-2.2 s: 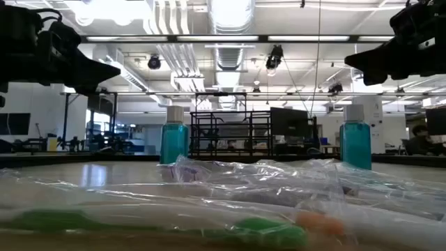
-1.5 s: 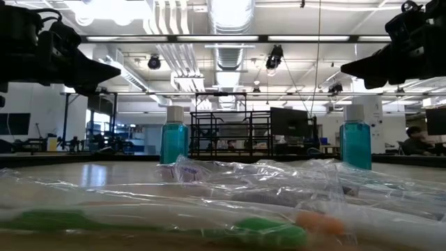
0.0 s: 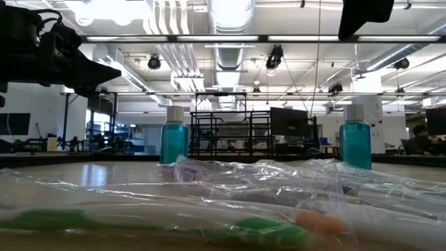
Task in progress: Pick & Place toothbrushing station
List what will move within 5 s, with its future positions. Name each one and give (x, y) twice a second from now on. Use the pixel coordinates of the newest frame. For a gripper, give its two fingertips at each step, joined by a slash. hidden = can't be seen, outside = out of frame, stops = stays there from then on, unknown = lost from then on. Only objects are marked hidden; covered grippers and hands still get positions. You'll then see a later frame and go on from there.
blue mouthwash bottle: (355, 139) (355, 139) (355, 139) (355, 139) (355, 139) (355, 139) (355, 139) (356, 139) (344, 126) (317, 88) (293, 57)
robot's right gripper: (341, 41)/(342, 42) (320, 61)/(325, 66) (341, 68)/(353, 74) (351, 94)/(362, 96) (347, 100)/(359, 102) (344, 105)/(358, 107) (346, 113)/(357, 115) (348, 113)/(354, 114) (333, 96)/(337, 98) (310, 50)/(313, 56) (293, 32)/(296, 37)

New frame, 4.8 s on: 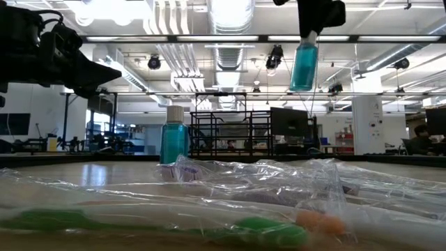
blue mouthwash bottle: (305, 62) (274, 57) (252, 65) (246, 79) (239, 93) (237, 106) (238, 111) (239, 116) (238, 127) (239, 130) (235, 131)
robot's right gripper: (304, 37)/(307, 43) (277, 36)/(280, 41) (242, 50)/(243, 54) (236, 62)/(238, 65) (231, 72)/(232, 74) (238, 86)/(239, 87) (238, 88)/(238, 90) (238, 95)/(238, 97) (238, 106)/(238, 107) (239, 111)/(239, 112) (237, 111)/(237, 112)

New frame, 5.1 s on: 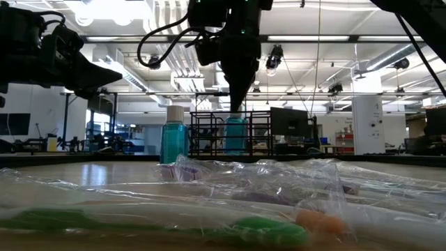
blue mouthwash bottle: (235, 131) (238, 132) (239, 137) (235, 137) (231, 138) stops
robot's left gripper: (117, 82)/(117, 82) (117, 84)/(117, 84) (118, 85)/(117, 85) (118, 85)/(117, 85) (118, 87)/(118, 87) stops
robot's right gripper: (233, 109)/(234, 110) (237, 111)/(238, 112) (238, 116)/(239, 117) (236, 117)/(237, 118) (233, 115)/(235, 117) (229, 102)/(231, 105) (189, 14)/(191, 19) outside (275, 10)/(275, 10) (311, 25)/(311, 25) (333, 26)/(333, 26)

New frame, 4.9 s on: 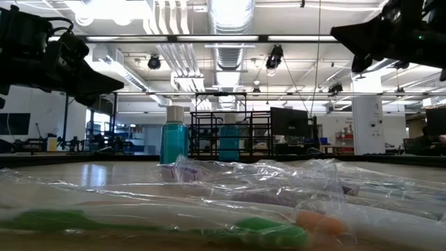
blue mouthwash bottle: (174, 139) (174, 139) (174, 139) (174, 139) (174, 139) (174, 139) (174, 139) (175, 139) (176, 139) (175, 78) (141, 55)
robot's left gripper: (118, 91)/(118, 91) (119, 89)/(119, 89) (120, 83)/(120, 83) (142, 39)/(141, 39) (181, 53)/(177, 46) (184, 82)/(172, 71) (179, 98)/(168, 89) (181, 112)/(170, 106) (180, 110)/(175, 108) (178, 53)/(173, 48) (129, 34)/(125, 28)
robot's right gripper: (331, 30)/(331, 30) (342, 22)/(341, 22) (345, 30)/(345, 30) (337, 45)/(337, 45) (334, 55)/(334, 55) stops

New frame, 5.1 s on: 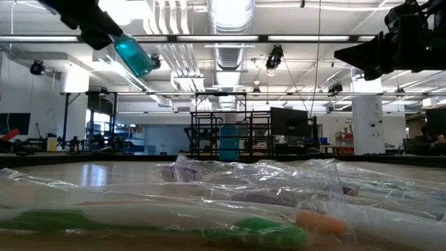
blue mouthwash bottle: (132, 53) (125, 57) (118, 61) (121, 61) (140, 35) (182, 39) (234, 73) (238, 85) (242, 84) (241, 91) (238, 103)
robot's left gripper: (123, 34)/(118, 28) (112, 47)/(108, 42) (104, 52)/(101, 47) (108, 65)/(104, 60) (124, 31)/(121, 25) (185, 4)/outside (224, 50)/(222, 49) (230, 65)/(228, 64) (233, 56)/(231, 55) (230, 67)/(228, 66) (230, 79)/(228, 79)

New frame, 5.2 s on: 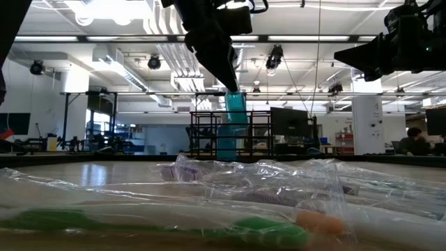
blue mouthwash bottle: (236, 107) (238, 116) (240, 122) (241, 124) (241, 126) (241, 131) (240, 138) stops
robot's left gripper: (230, 83)/(228, 82) (233, 87)/(231, 86) (239, 100)/(237, 100) (240, 106)/(238, 106) (239, 105)/(239, 105) (236, 115)/(236, 114) (236, 118)/(236, 117) (239, 115)/(238, 114) (237, 113)/(236, 111) (236, 112)/(235, 111) (235, 112)/(232, 112)

